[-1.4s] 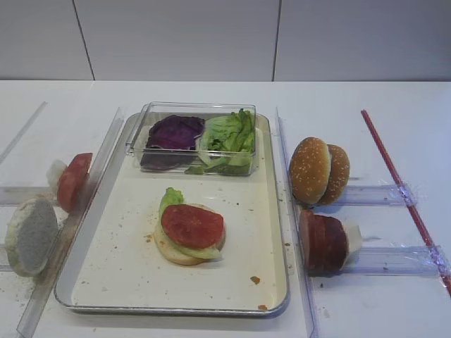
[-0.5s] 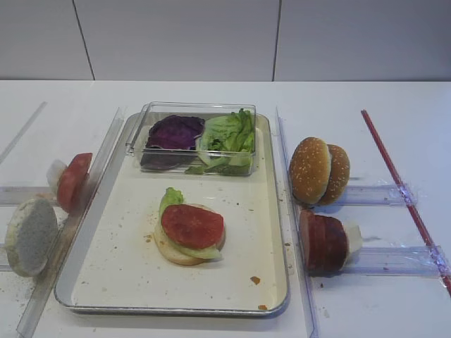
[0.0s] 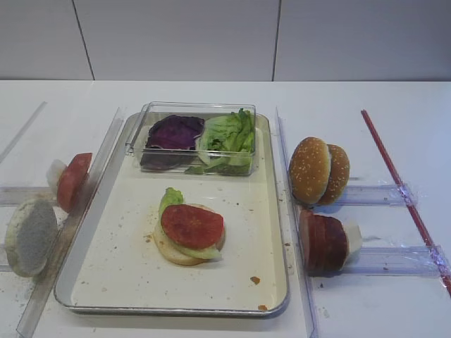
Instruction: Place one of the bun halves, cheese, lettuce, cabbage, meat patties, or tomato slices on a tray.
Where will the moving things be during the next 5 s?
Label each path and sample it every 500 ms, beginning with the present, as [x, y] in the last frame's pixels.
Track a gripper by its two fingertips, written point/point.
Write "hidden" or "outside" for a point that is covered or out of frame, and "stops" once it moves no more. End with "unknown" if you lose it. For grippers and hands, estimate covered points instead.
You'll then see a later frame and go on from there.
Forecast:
robot's right gripper: outside outside [358, 176]/[416, 186] [290, 202]/[342, 208] [267, 214]/[317, 219] [259, 222]/[307, 228] [260, 230]/[307, 235] [279, 233]/[308, 234] [296, 237]/[311, 237] [300, 237]/[310, 237] [302, 241]/[312, 240]

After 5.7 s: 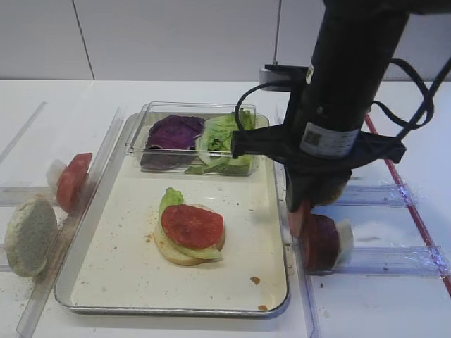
round pink meat slice: [299, 211] [265, 198] [213, 190] [165, 199] [171, 199] [175, 218] [182, 216] [187, 216] [190, 217] stops
robot's right gripper: [292, 207]/[301, 207] [260, 192]/[270, 192] [205, 183]/[212, 184] [164, 195]/[171, 197] [172, 195]/[178, 198] [179, 214]/[184, 217] [187, 216]/[193, 219] [193, 215]/[199, 218] [184, 210]/[206, 221] [195, 202]/[220, 211] [210, 177]/[236, 183]

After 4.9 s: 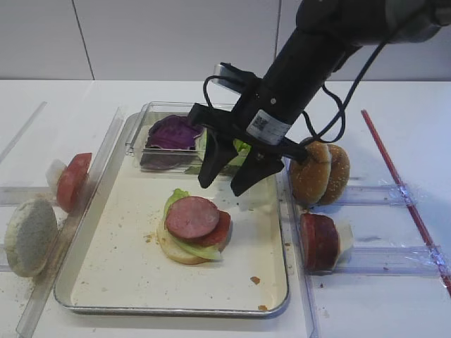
robot's right gripper: [205, 184]/[231, 192] [214, 161]/[242, 161] [238, 137]/[267, 137] [338, 89]/[369, 91] [412, 87]/[446, 87] [445, 107]/outside outside outside stops

